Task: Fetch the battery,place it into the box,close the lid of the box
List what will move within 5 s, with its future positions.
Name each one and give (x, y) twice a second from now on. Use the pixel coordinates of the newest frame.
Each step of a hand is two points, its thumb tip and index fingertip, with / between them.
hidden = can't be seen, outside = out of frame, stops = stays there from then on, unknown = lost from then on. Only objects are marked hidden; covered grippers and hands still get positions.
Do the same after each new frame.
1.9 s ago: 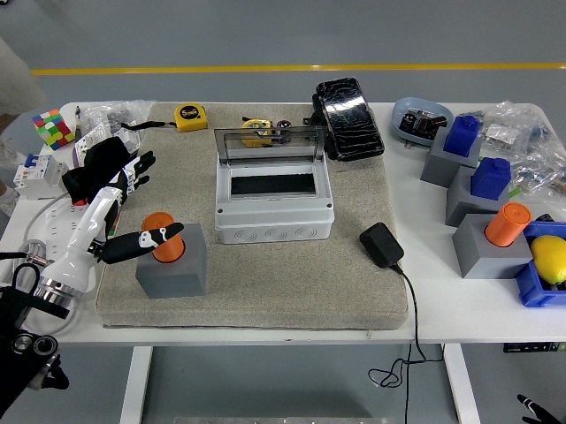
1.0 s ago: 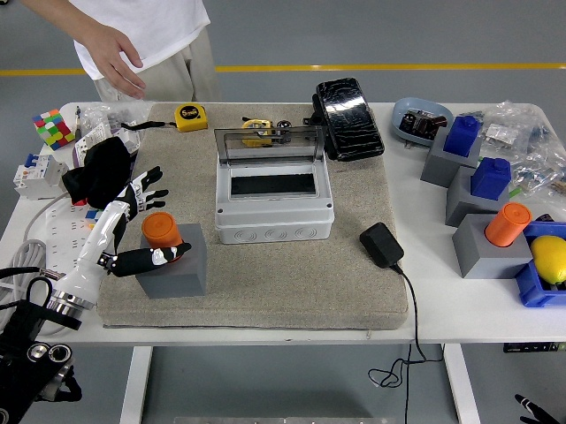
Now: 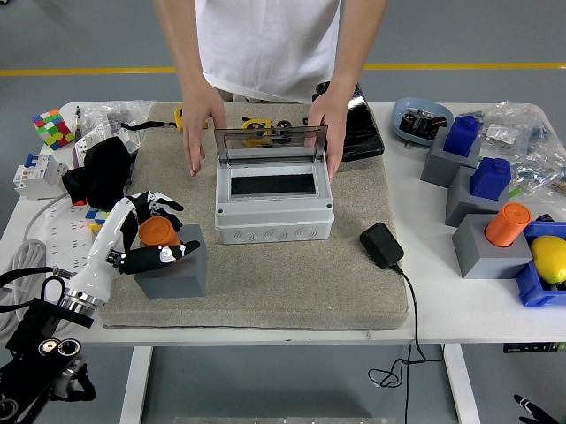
orange cylindrical battery: (163, 242) (160, 246) (160, 240) (171, 202) (225, 191) (255, 189) (272, 190) (278, 185) (278, 182) (281, 176) (277, 176)
left robot hand: (199, 244)/(182, 209) (203, 236)/(178, 233) (205, 227)/(180, 227) (223, 204)/(195, 196) (272, 211)/(261, 184) (295, 211)/(290, 188) (305, 213)/(309, 186) (312, 206)/(317, 178) (312, 201)/(318, 173) (315, 193)/(322, 165) (305, 193)/(317, 165)
right robot hand: (519, 418)/(514, 396) (518, 418)/(513, 396) (517, 419)/(512, 397) (517, 419)/(512, 397) (516, 419)/(510, 397) (515, 421)/(508, 400) (513, 421)/(507, 400) (510, 422)/(503, 402) stops
human hand on the left: (223, 135)/(196, 170) (172, 87)/(162, 99) (157, 79)/(147, 84) (195, 93)/(193, 99) stops
human hand on the right: (309, 146)/(330, 180) (314, 148)/(331, 177) (316, 148)/(331, 178) (316, 148)/(331, 178) (316, 148)/(331, 178) (316, 148)/(331, 178) (316, 148)/(331, 178) (314, 144)/(332, 170) (311, 140)/(330, 169) (312, 144)/(329, 177) (313, 144)/(328, 178)

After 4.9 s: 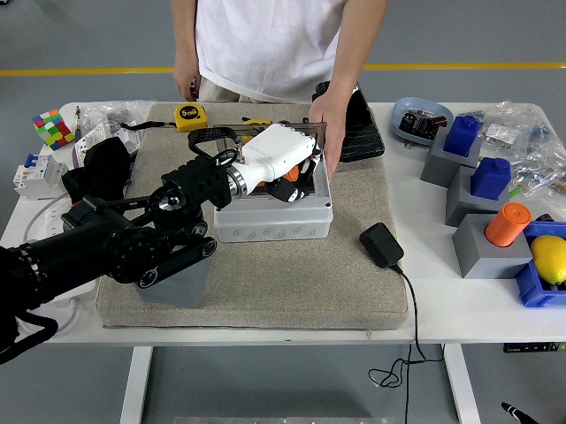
orange cylindrical battery: (277, 175) (280, 180) (279, 184) (275, 184) (276, 184) (275, 183) (276, 186) stops
tinted transparent box lid: (271, 141) (270, 141) (270, 141) (270, 141) (270, 141) (269, 145) (271, 158) (272, 177) (270, 182) stops
left robot hand: (305, 193)/(316, 164) (306, 193)/(321, 167) (316, 191)/(337, 156) (331, 171)/(345, 118) (327, 136)/(313, 87) (315, 151)/(294, 118) (312, 180)/(295, 148) (302, 193)/(288, 164) (242, 136)/(228, 111) (175, 113)/(159, 90) (125, 105)/(107, 84)
human hand on the left: (196, 95)/(195, 102) (196, 95)/(195, 102) (196, 95)/(195, 102) (196, 94)/(195, 101) (196, 94)/(195, 101) (196, 95)/(195, 102) (196, 95)/(195, 102) (194, 91)/(192, 98) (161, 45)/(159, 50) outside outside
human hand on the right: (313, 144)/(328, 178) (313, 144)/(328, 179) (313, 144)/(328, 180) (313, 144)/(328, 180) (313, 144)/(328, 180) (312, 145)/(327, 179) (311, 149)/(329, 179) (312, 150)/(328, 181) (310, 140)/(332, 164) outside outside

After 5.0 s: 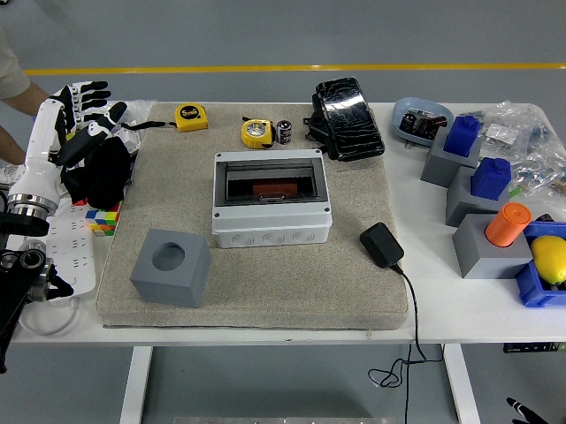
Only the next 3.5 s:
left robot hand: (125, 105)/(107, 84) (111, 84)/(92, 63) (121, 103)/(103, 80) (125, 102)/(108, 79) (125, 101)/(106, 77) (122, 101)/(103, 78) (121, 99)/(102, 76) (120, 96)/(101, 72)
right robot hand: (513, 420)/(507, 399) (522, 403)/(501, 388) (520, 406)/(505, 395) (522, 404)/(507, 391) (524, 403)/(508, 391) (527, 403)/(512, 392) (530, 402)/(514, 390) (533, 399)/(518, 387)

